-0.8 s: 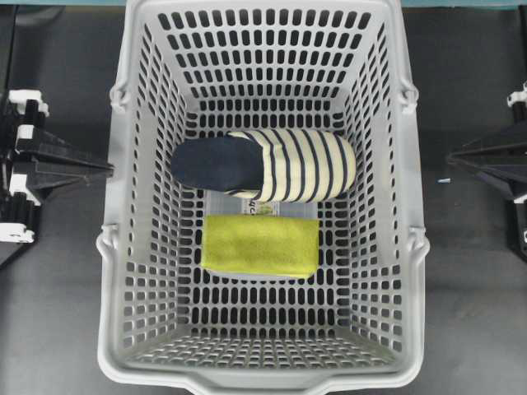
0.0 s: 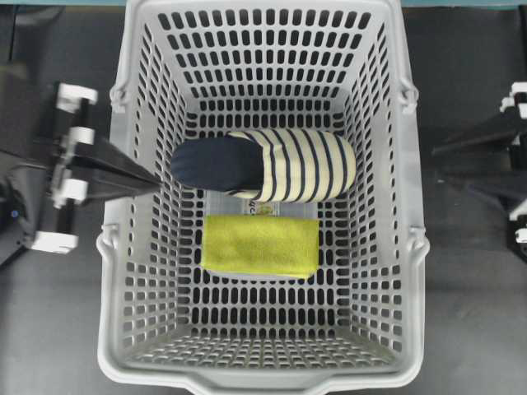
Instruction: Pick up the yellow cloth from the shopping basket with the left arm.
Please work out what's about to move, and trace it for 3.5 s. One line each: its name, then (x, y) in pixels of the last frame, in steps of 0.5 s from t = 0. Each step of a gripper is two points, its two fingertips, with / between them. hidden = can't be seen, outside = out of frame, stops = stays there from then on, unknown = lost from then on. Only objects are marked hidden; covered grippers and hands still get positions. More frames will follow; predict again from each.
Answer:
yellow cloth: (260, 245) (260, 245) (260, 245) (260, 245) (252, 244) (249, 230) (262, 204) (273, 194)
robot's left gripper: (171, 181)/(170, 187) (227, 185)/(223, 217) (290, 213)/(281, 275) (283, 230)/(276, 285) (270, 245)/(267, 261) (284, 228)/(281, 248) (294, 194)/(291, 219) (283, 172)/(280, 198)
robot's right gripper: (446, 202)/(443, 163) (447, 218)/(441, 150) (463, 213)/(457, 144) (471, 211)/(465, 141) (474, 211)/(467, 141) (477, 210)/(470, 141) stops

